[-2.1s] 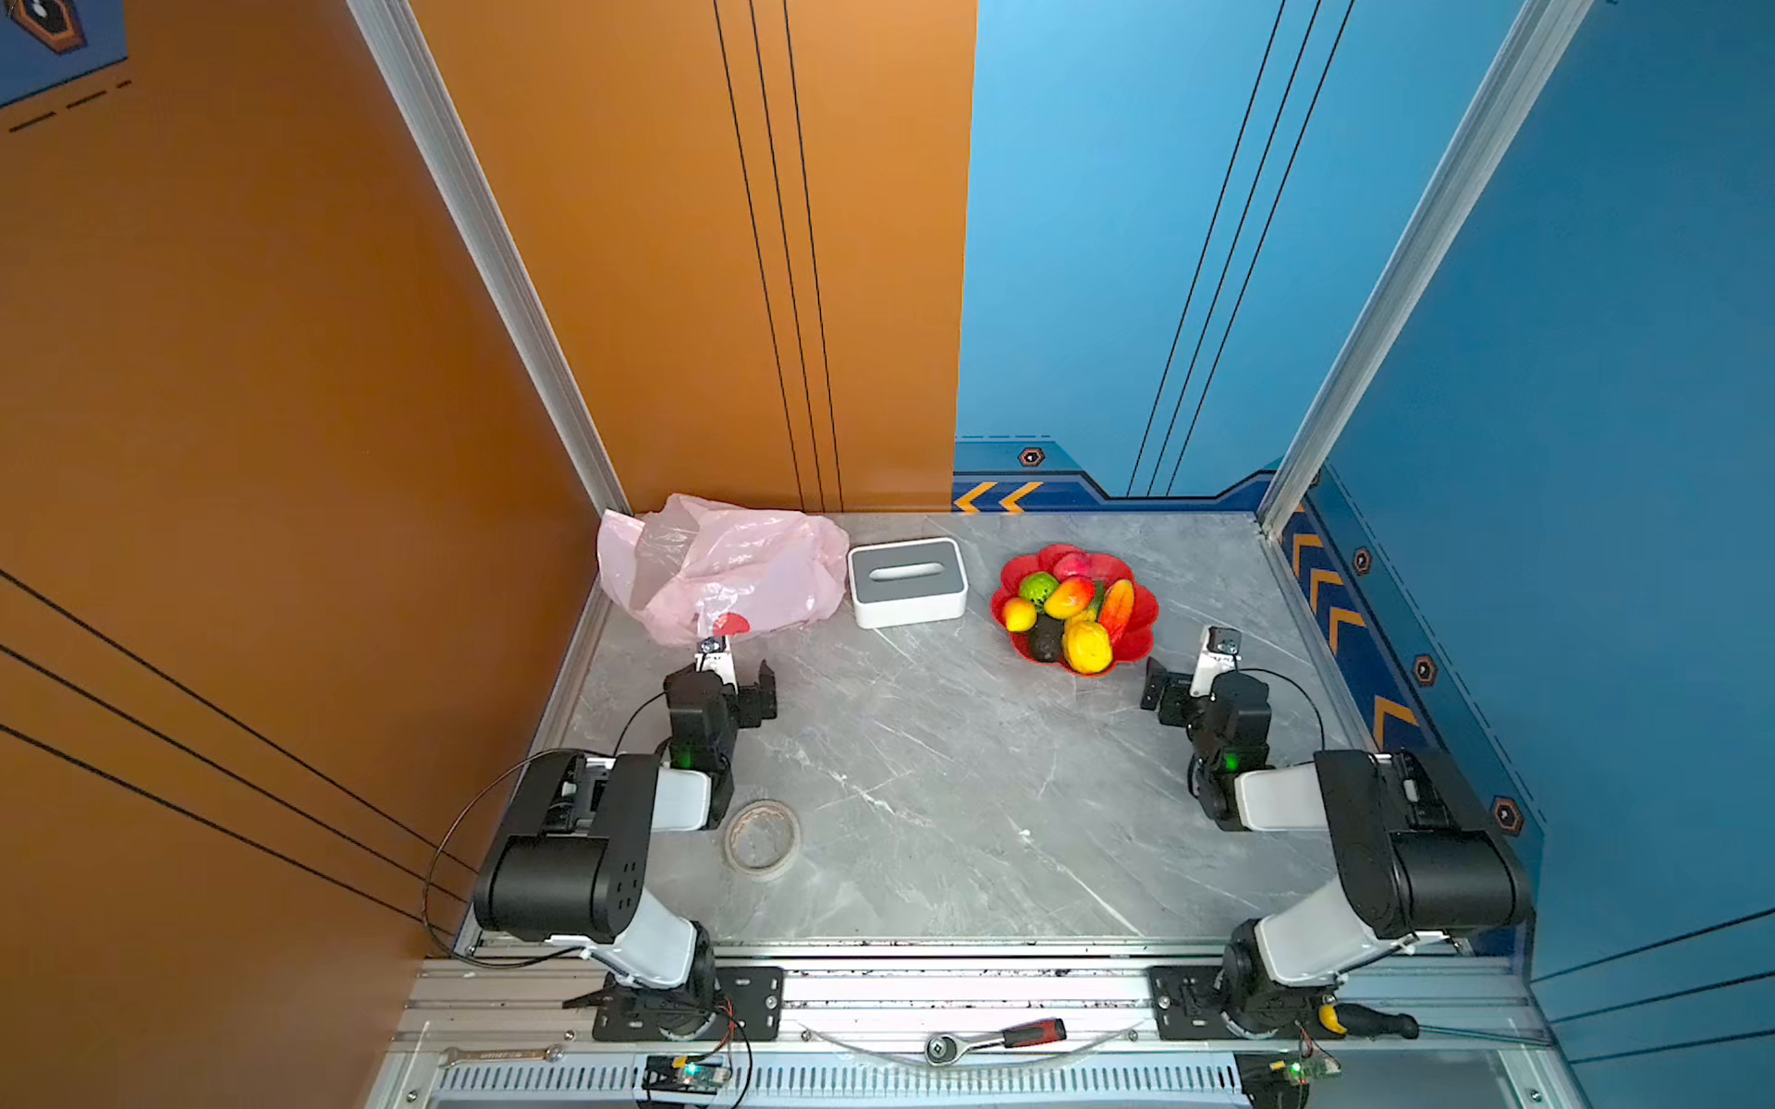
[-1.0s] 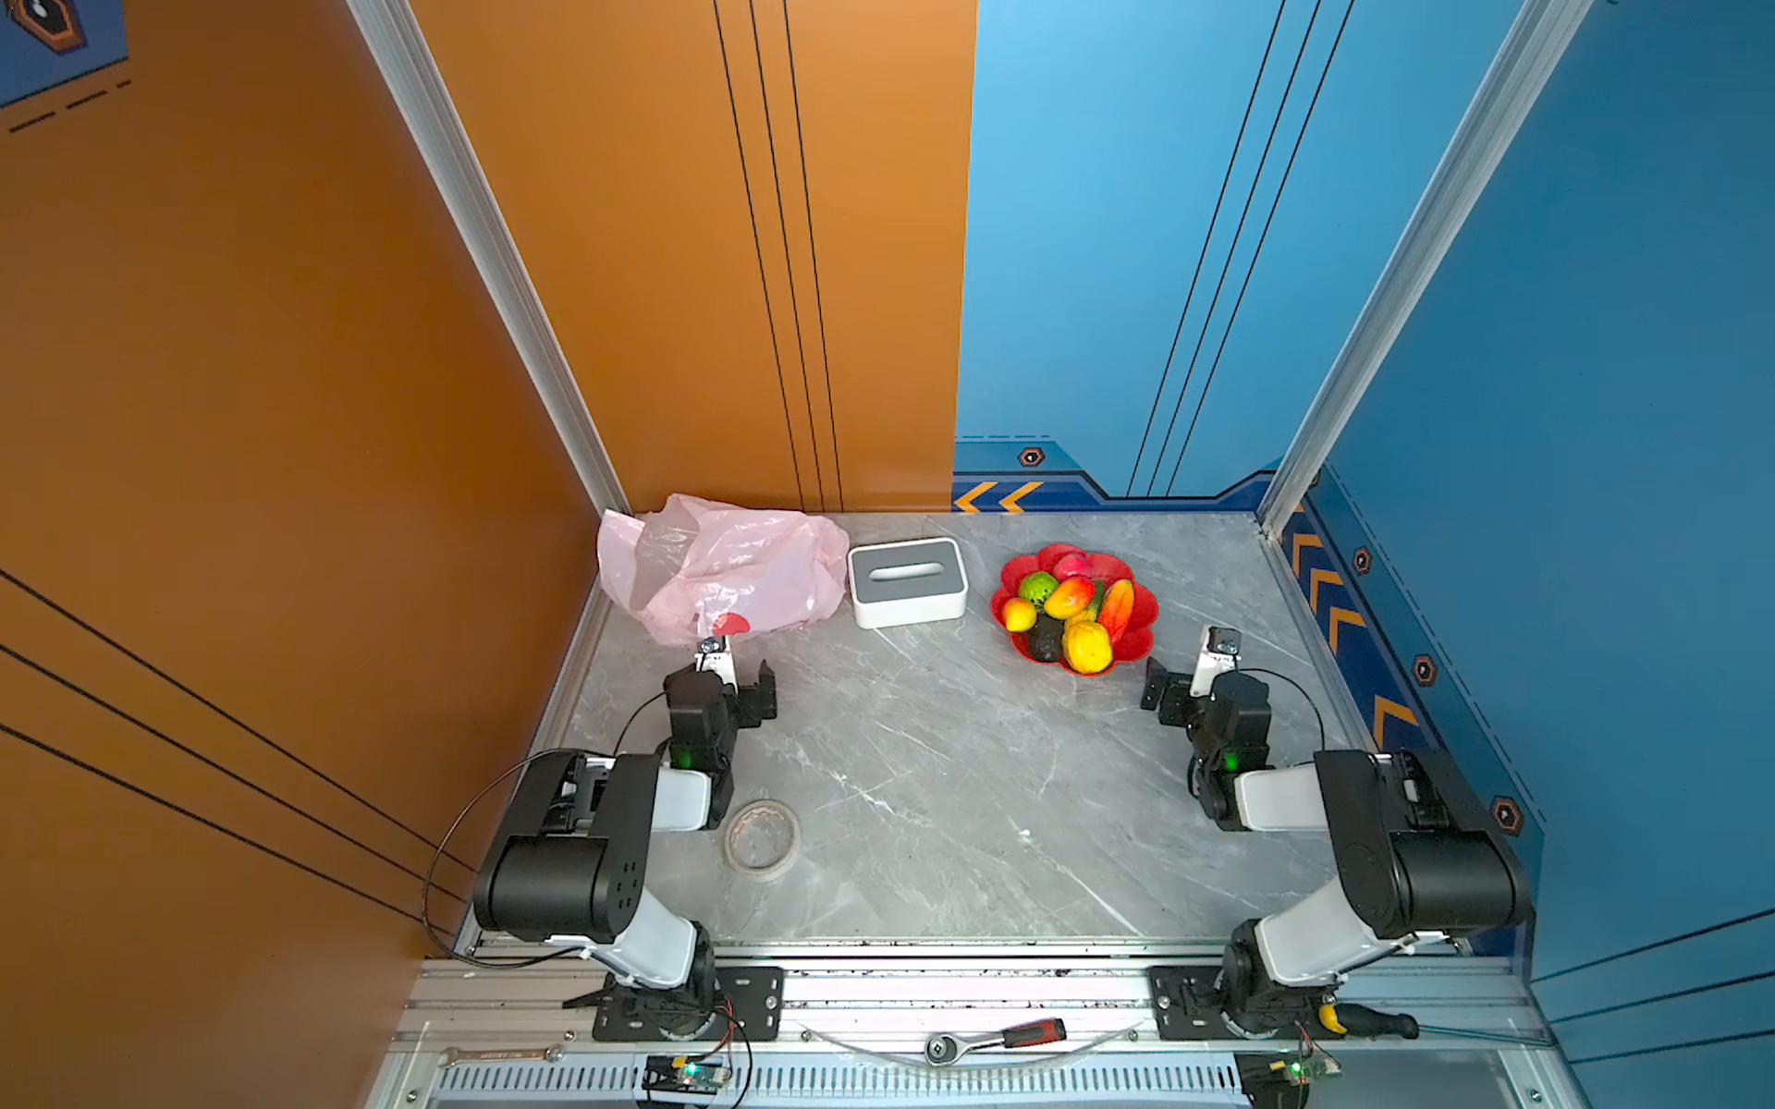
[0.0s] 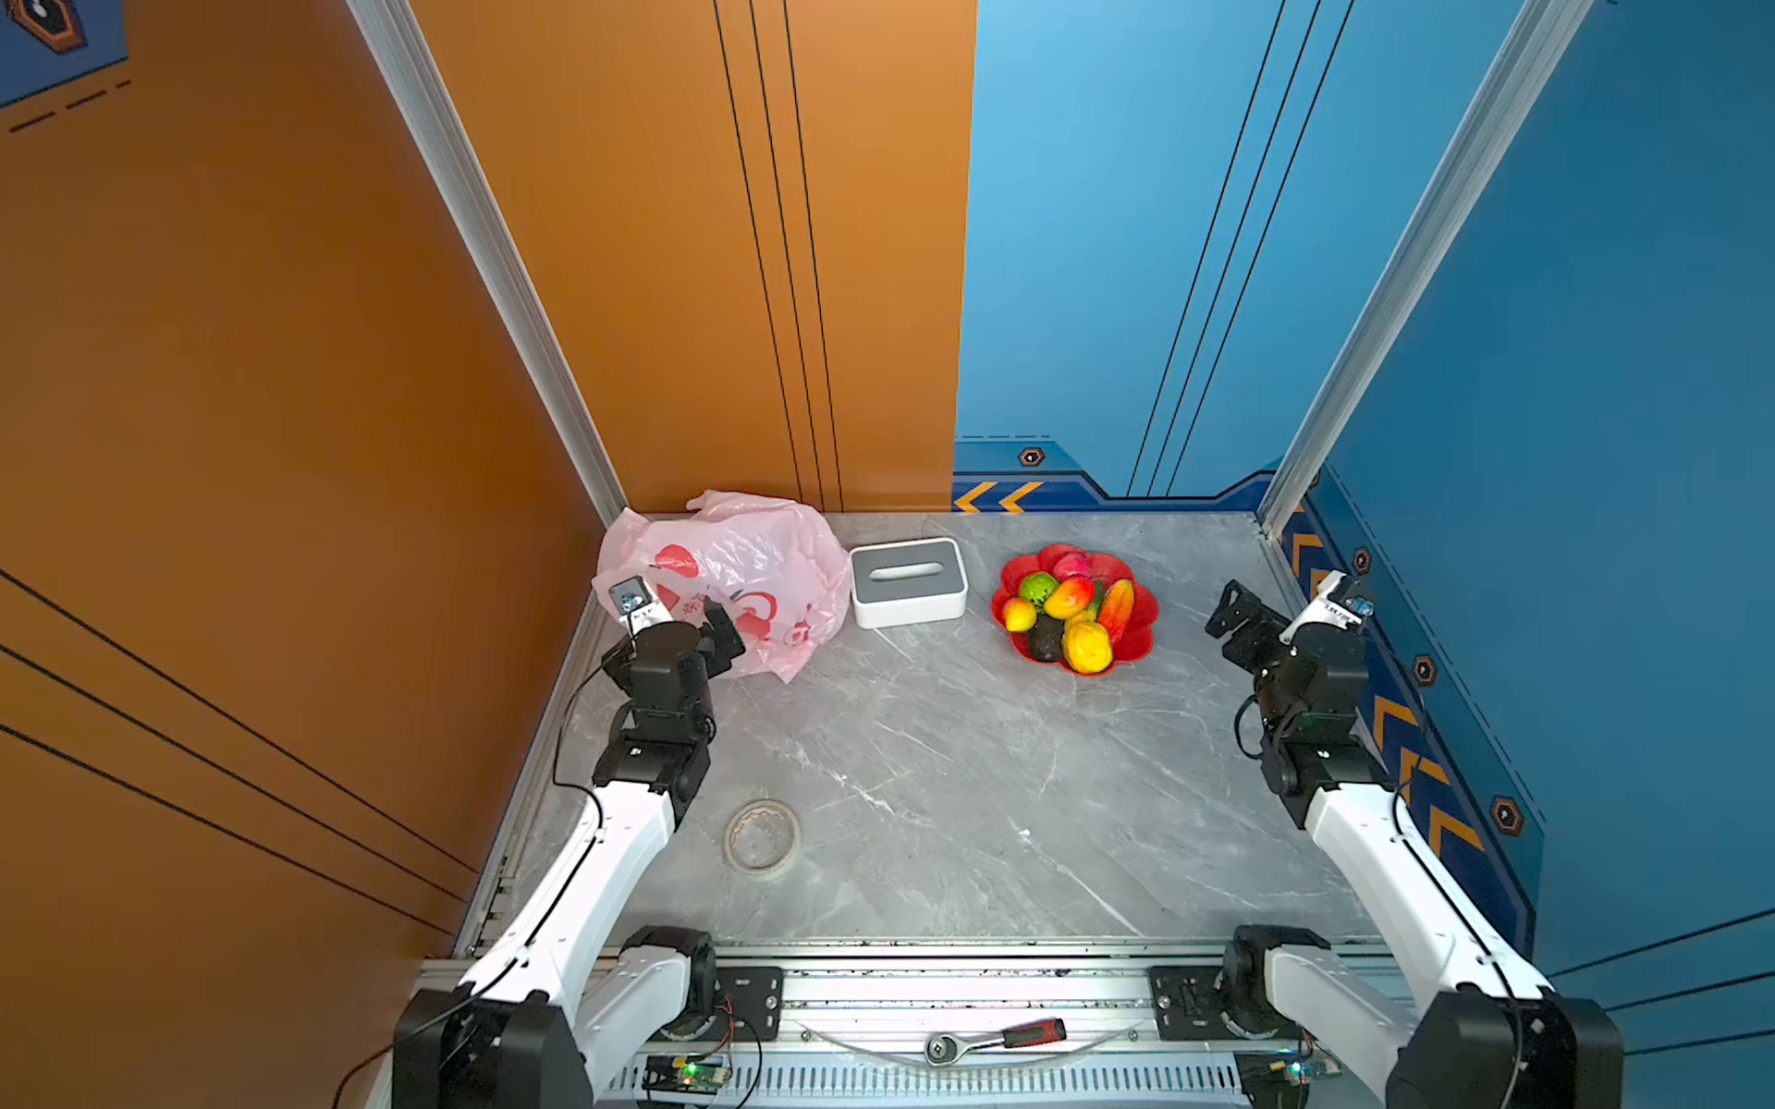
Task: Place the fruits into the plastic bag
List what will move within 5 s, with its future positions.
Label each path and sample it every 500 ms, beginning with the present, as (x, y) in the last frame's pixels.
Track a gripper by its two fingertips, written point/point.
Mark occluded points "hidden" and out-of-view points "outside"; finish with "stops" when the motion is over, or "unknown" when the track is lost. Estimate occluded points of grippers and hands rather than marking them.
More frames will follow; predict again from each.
pink plastic bag: (729, 579) (729, 563) (722, 554) (720, 549) (718, 548) (716, 546) (715, 546) (710, 543) (704, 543) (793, 497) (967, 439)
robot's left gripper: (638, 633)/(709, 602) (706, 696)/(768, 661) (729, 674)/(801, 650) (743, 647)/(815, 635) (756, 612)/(822, 624) (768, 614)/(823, 643) (748, 612)/(800, 641) (752, 623)/(779, 638) (764, 629)/(765, 630) (784, 538)/(785, 538) (923, 503)/(924, 504)
robot's right gripper: (1233, 587)/(1297, 626) (1182, 616)/(1239, 652) (1148, 634)/(1205, 666) (1131, 635)/(1188, 666) (1118, 644)/(1173, 675) (1116, 644)/(1171, 675) (1115, 645)/(1170, 675) (1114, 643)/(1169, 673) (1108, 645)/(1163, 674) (1096, 649)/(1151, 676) (1139, 641)/(1196, 671)

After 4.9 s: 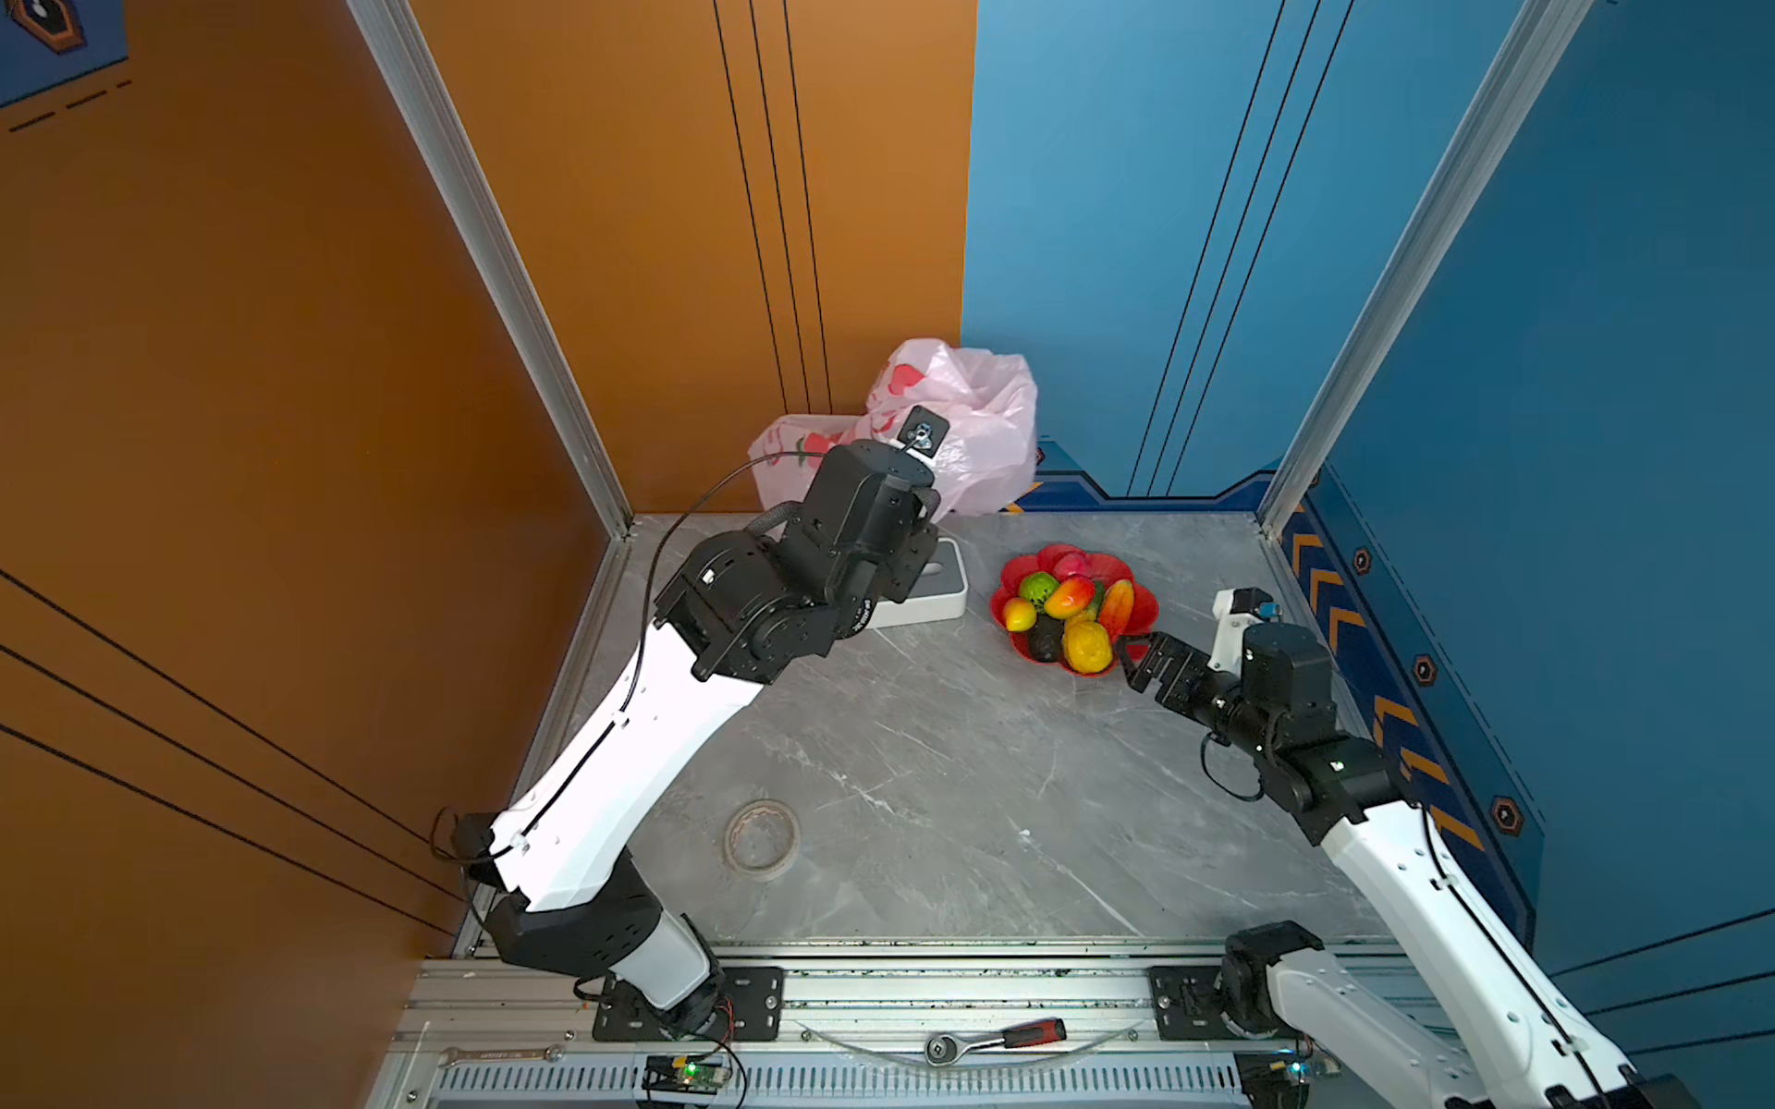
pink plastic bag: (915, 435) (1086, 487) (926, 634) (882, 672) (863, 684) (857, 685) (857, 685) (858, 686) (864, 691) (873, 698) (876, 704)
robot's left gripper: (886, 506)/(887, 507) (944, 547)/(945, 548) (826, 709)/(827, 708) (742, 750)/(788, 715) (744, 591)/(824, 597) (856, 504)/(917, 536) (878, 516)/(928, 555) (917, 532)/(926, 541) (921, 556)/(921, 557) (939, 547)/(940, 547) (941, 538)/(941, 538)
robot's right gripper: (1121, 643)/(1177, 671) (1222, 638)/(1281, 681) (1222, 646)/(1279, 695) (1140, 657)/(1195, 695) (1112, 660)/(1163, 696) (1113, 669)/(1165, 704) (1095, 685)/(1148, 719) (1073, 702)/(1129, 731) (1024, 725)/(1080, 754) (1000, 722)/(1026, 790) (1025, 713)/(1043, 788)

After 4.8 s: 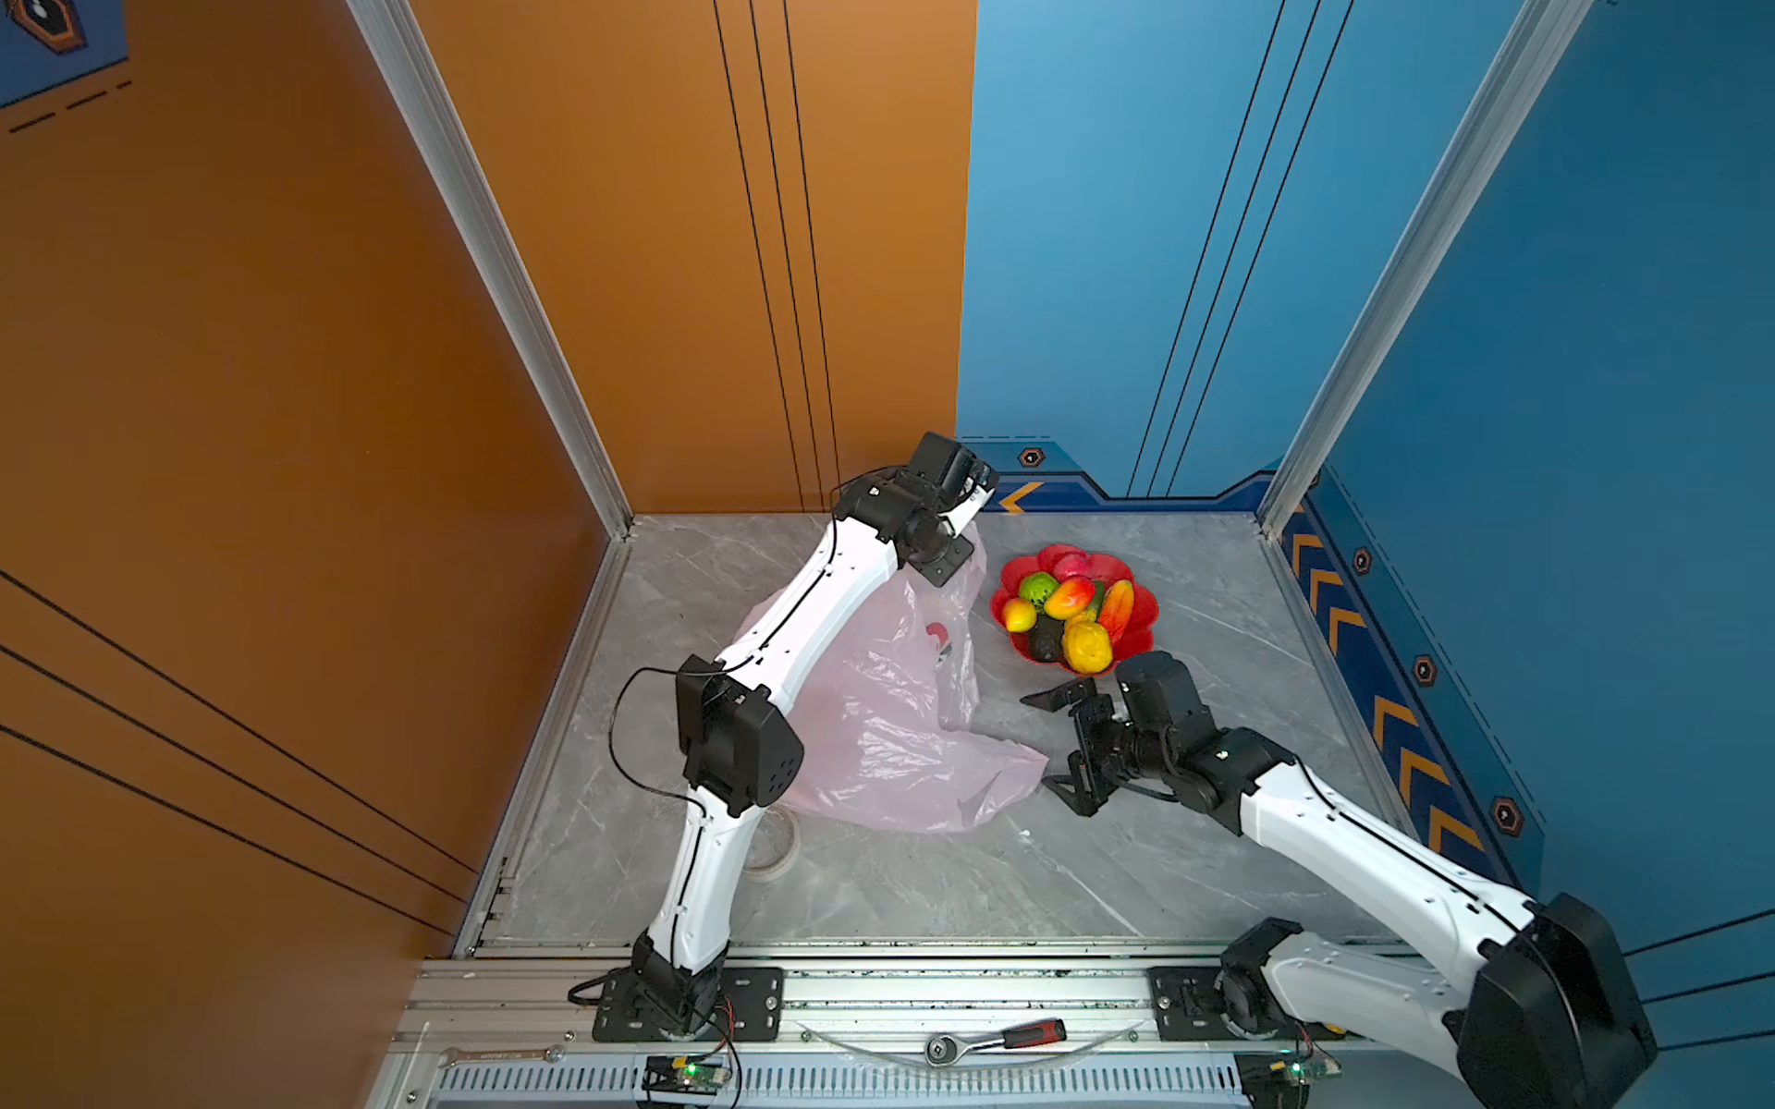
pink plastic bag: (876, 701) (876, 707) (861, 701) (863, 669) (856, 674) (847, 692) (844, 695) (848, 689) (843, 671) (851, 480) (854, 444)
robot's left gripper: (940, 547)/(941, 547) (948, 555)/(949, 555) (909, 569)/(910, 569) (785, 560)/(789, 561) (731, 665)/(781, 657) (687, 675)/(753, 665) (659, 662)/(729, 653) (690, 636)/(691, 636) (687, 633)/(688, 633) (760, 406)/(761, 406) (761, 616)/(762, 616)
robot's right gripper: (1024, 706)/(1043, 779) (991, 736)/(1012, 806) (996, 758)/(998, 763) (972, 585)/(973, 586) (951, 659)/(952, 659) (948, 690)/(950, 689) (947, 694)/(949, 693) (949, 689)/(950, 689) (969, 621)/(971, 621) (920, 390)/(922, 390) (1001, 556)/(1003, 555)

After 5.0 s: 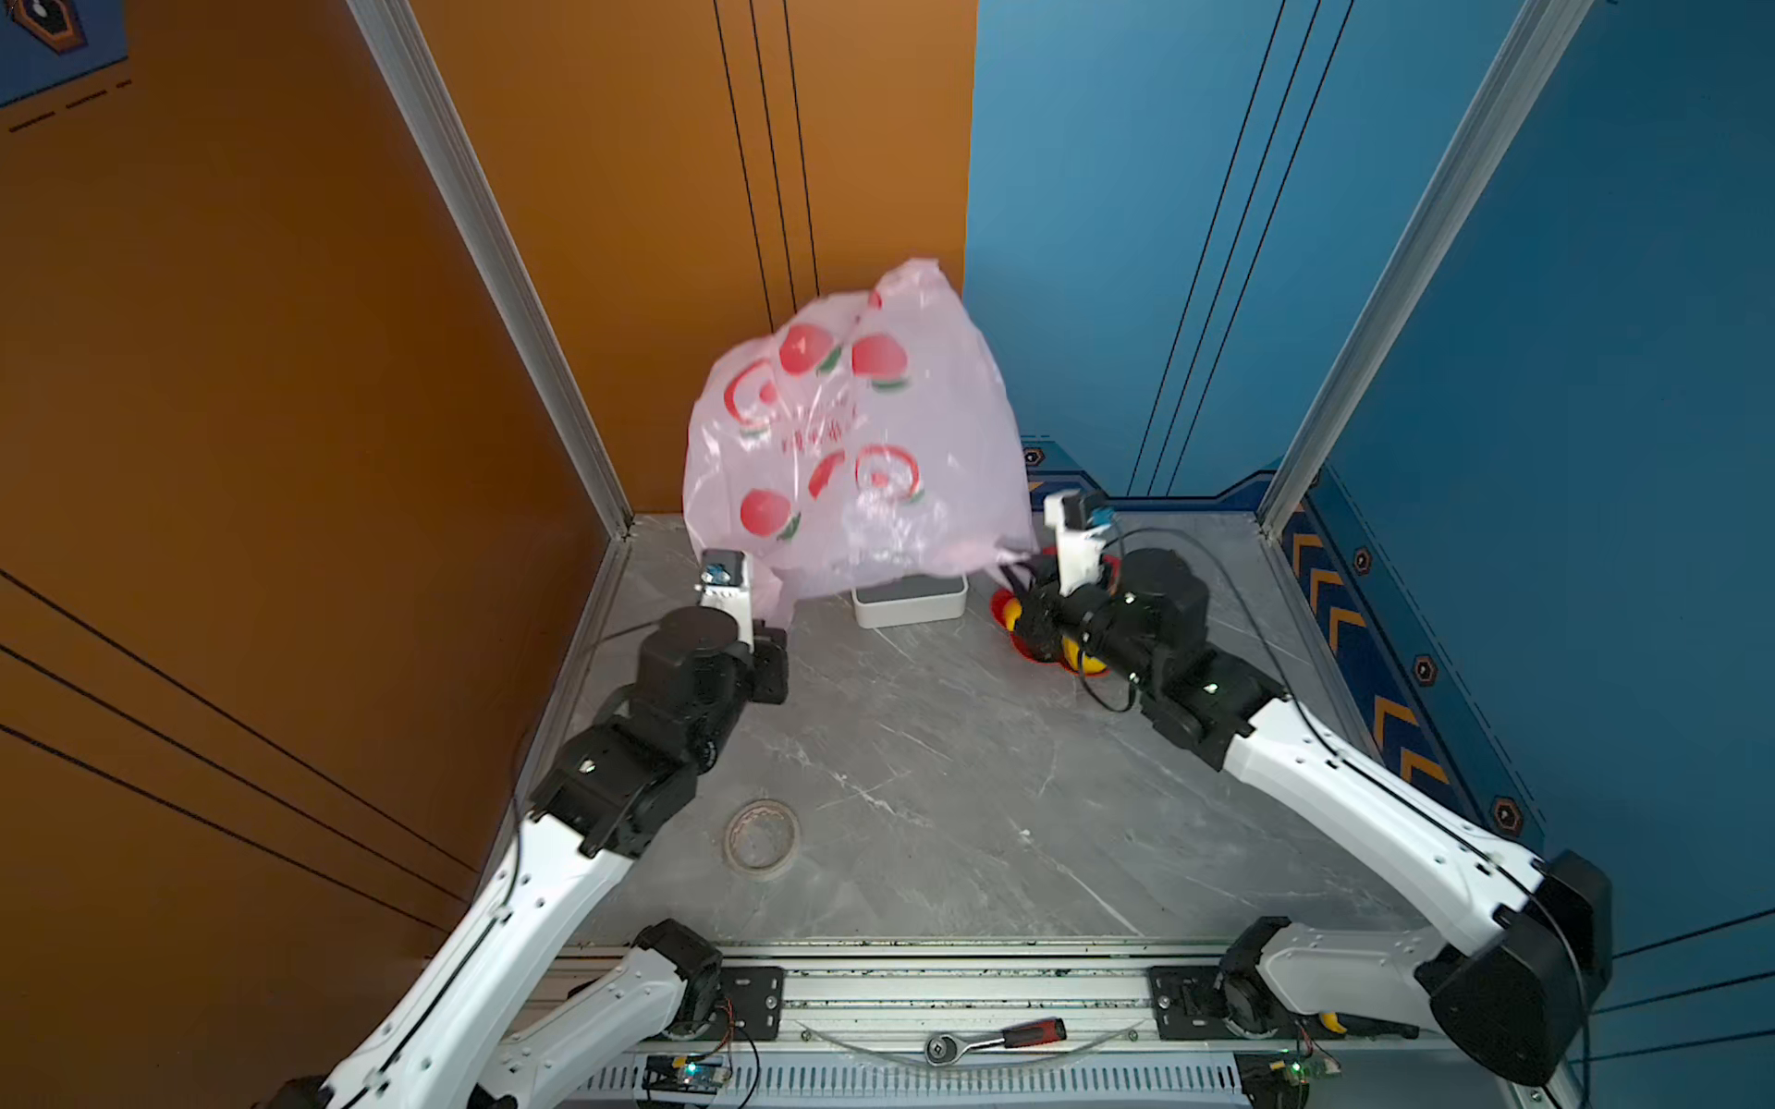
pink plastic bag: (854, 444) (889, 613) (911, 709) (894, 552) (901, 352) (884, 471) (845, 603) (786, 630) (809, 636) (845, 661) (854, 663)
robot's left gripper: (761, 616)/(762, 616) (728, 645)/(729, 645) (771, 629)/(772, 629) (785, 467)/(786, 467) (757, 413)/(758, 413) (812, 710)/(813, 711) (767, 583)/(769, 583) (698, 460)/(700, 460) (817, 703)/(818, 704) (862, 704)/(863, 705) (881, 717)/(881, 717)
robot's right gripper: (1001, 556)/(1003, 555) (1066, 604)/(1068, 603) (1008, 590)/(1009, 590) (920, 421)/(922, 422) (1028, 305)/(1030, 303) (983, 723)/(985, 722) (1017, 546)/(1018, 545) (946, 549)/(948, 548) (978, 579)/(979, 579) (1012, 601)/(1049, 606) (1011, 688)/(1045, 699)

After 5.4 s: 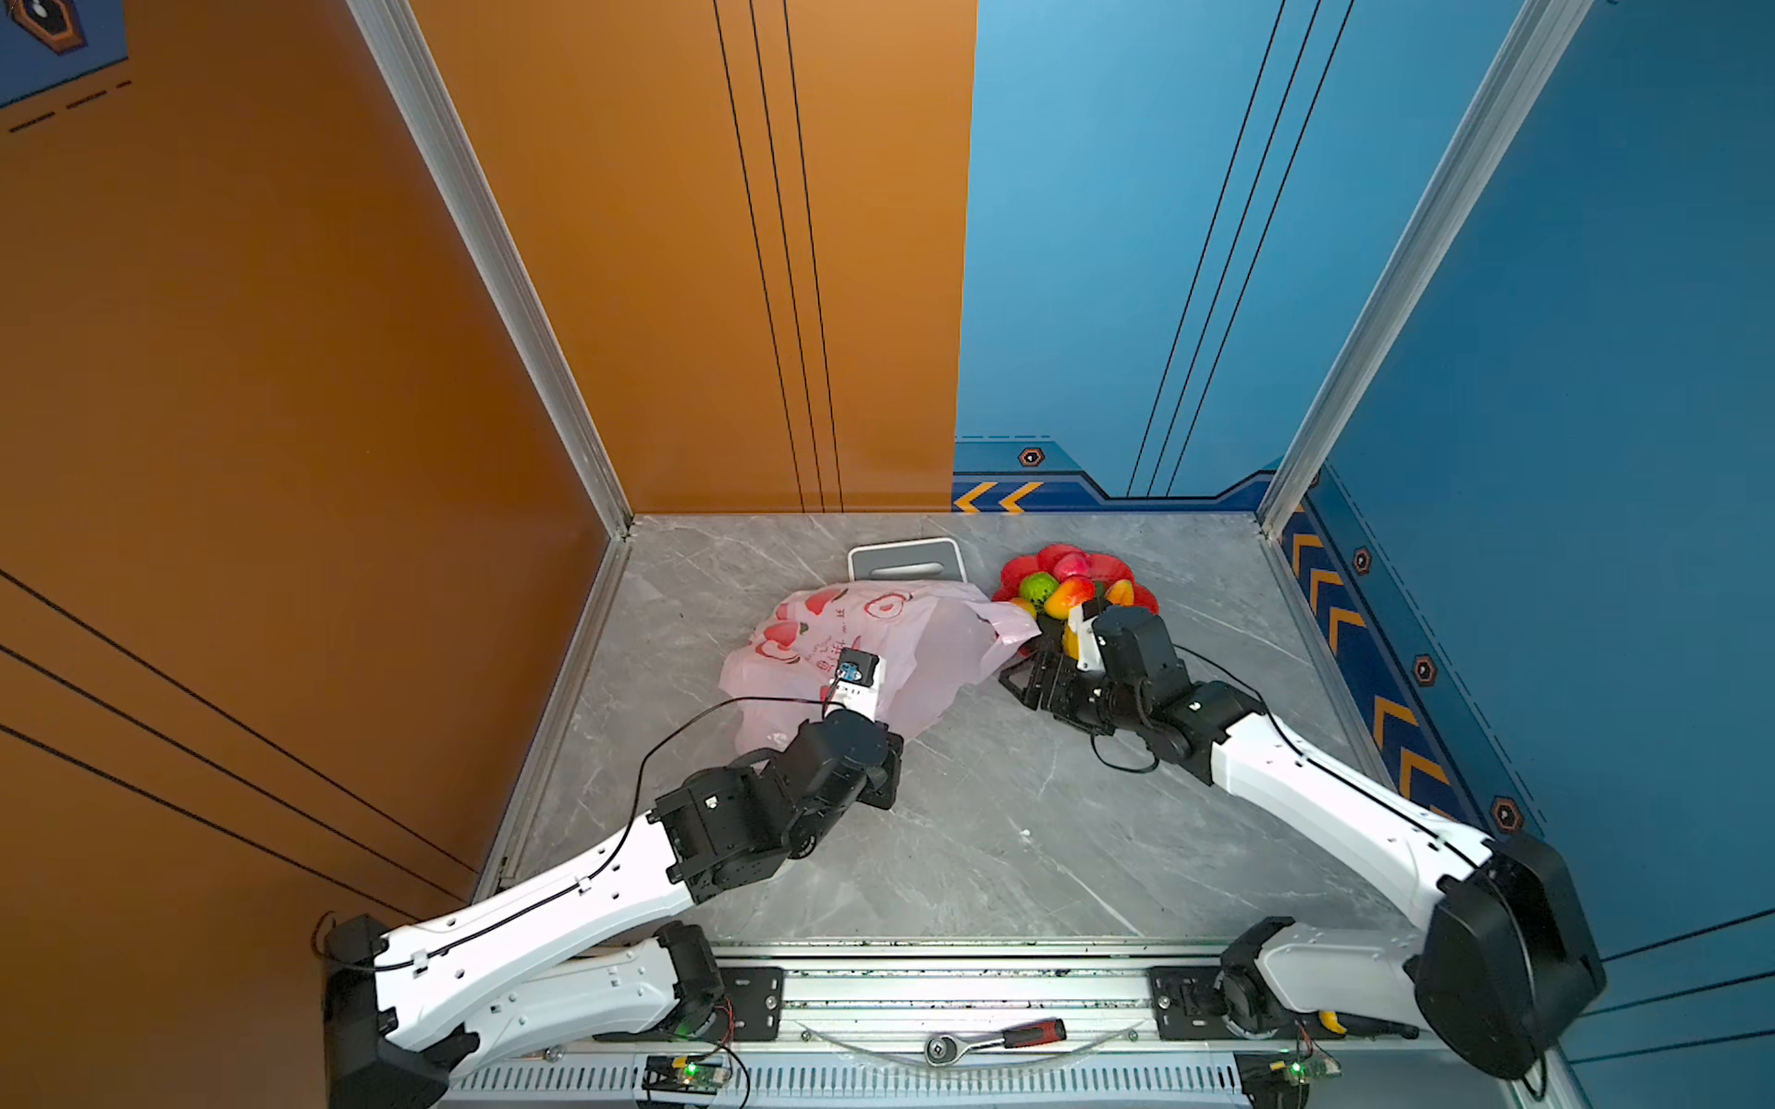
pink plastic bag: (854, 665) (836, 672) (822, 682) (828, 686) (830, 689) (824, 690) (818, 688) (826, 682) (826, 692) stops
robot's left gripper: (887, 723)/(888, 723) (887, 738)/(887, 738) (881, 744)/(881, 744) (880, 738)/(881, 738) (877, 742)/(878, 742) (874, 746)/(875, 746) (868, 757)/(869, 757) (821, 758)/(899, 773) (808, 730)/(893, 742) (857, 776)/(939, 791) (804, 770)/(884, 769)
robot's right gripper: (1003, 679)/(1041, 697) (972, 630)/(995, 633) (936, 610)/(956, 610) (1006, 626)/(1043, 635) (960, 667)/(991, 684) (870, 673)/(897, 694) (862, 633)/(863, 634) (874, 620)/(875, 621) (872, 625)/(873, 626) (856, 602)/(872, 616) (936, 688)/(988, 681)

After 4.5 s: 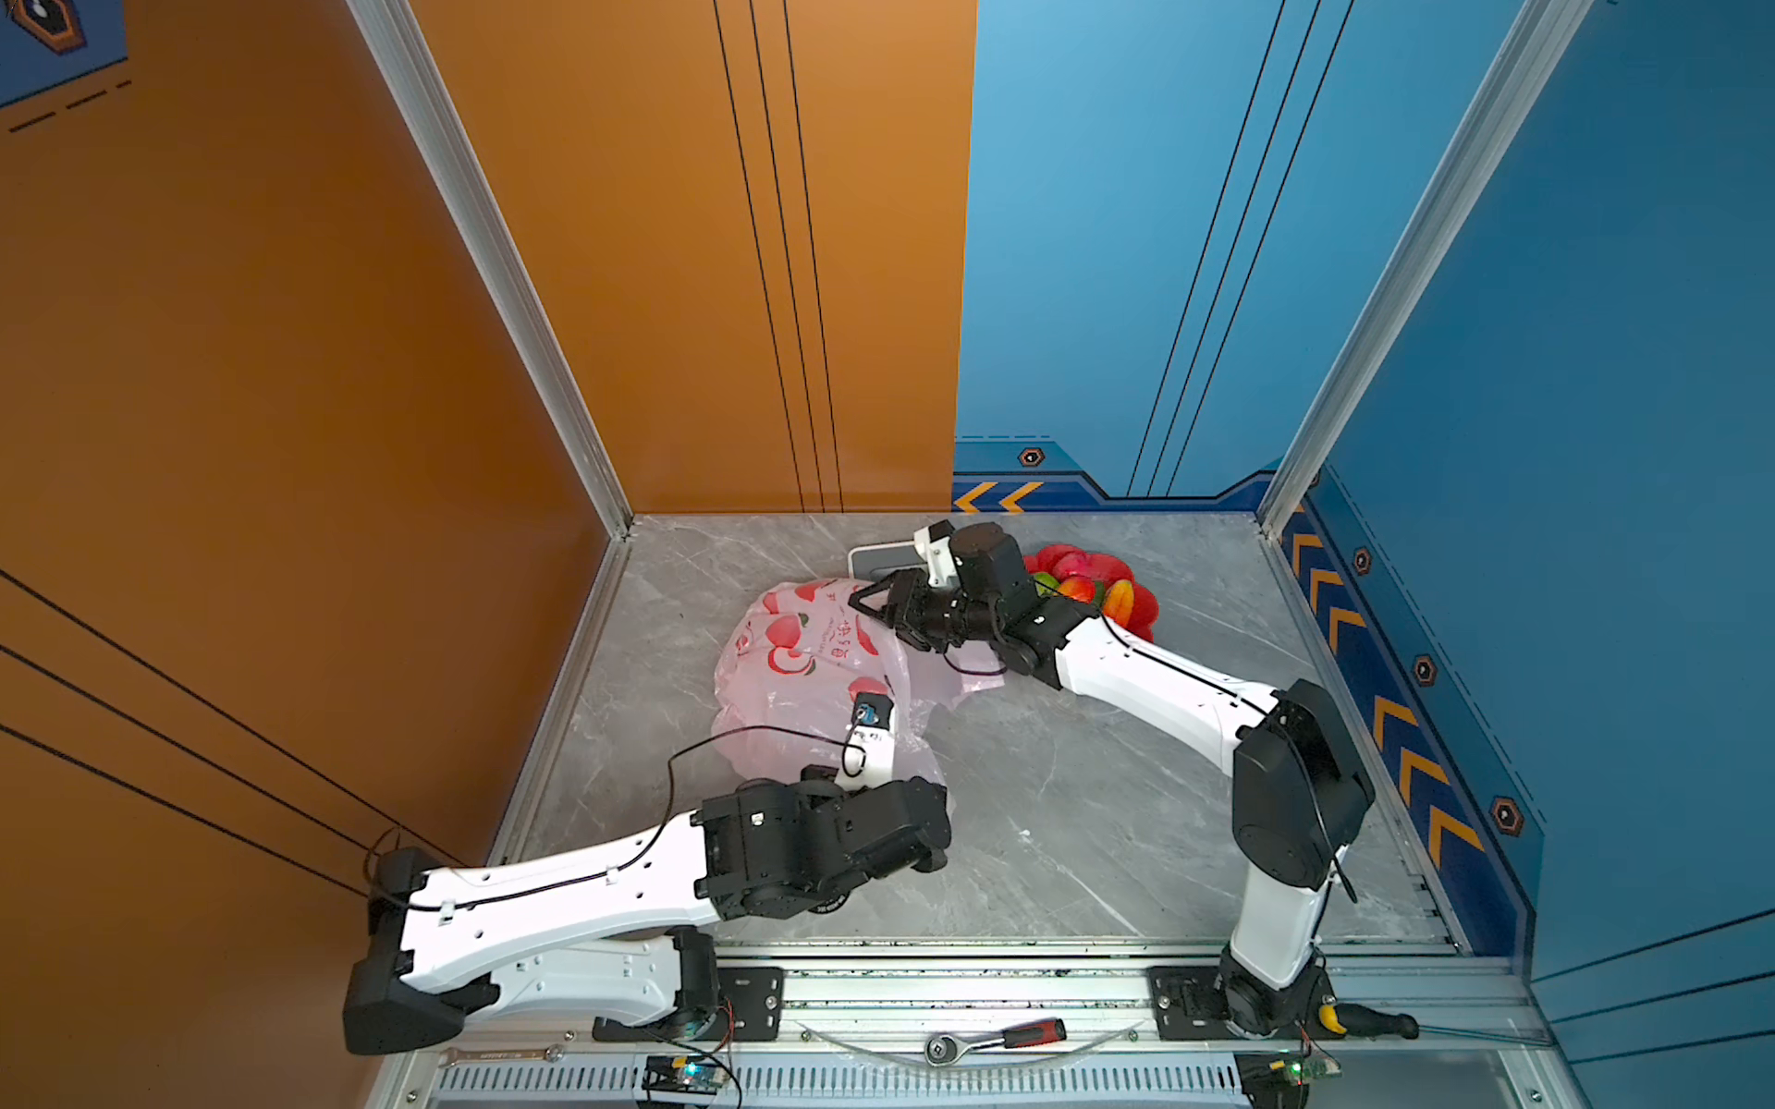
robot's left gripper: (854, 778)/(937, 791) (804, 771)/(884, 770) (813, 797)/(893, 804) (851, 826)/(930, 838) (861, 827)/(939, 842) (872, 812)/(950, 826) (881, 786)/(955, 799) (884, 785)/(956, 796) (869, 806)/(946, 816) (855, 793)/(930, 798) (876, 794)/(941, 797)
robot's right gripper: (854, 602)/(873, 617) (938, 699)/(991, 690) (919, 816)/(962, 794) (905, 796)/(907, 795) (892, 780)/(893, 779) (888, 780)/(889, 780) (882, 783)/(884, 783) (884, 780)/(885, 780) stops

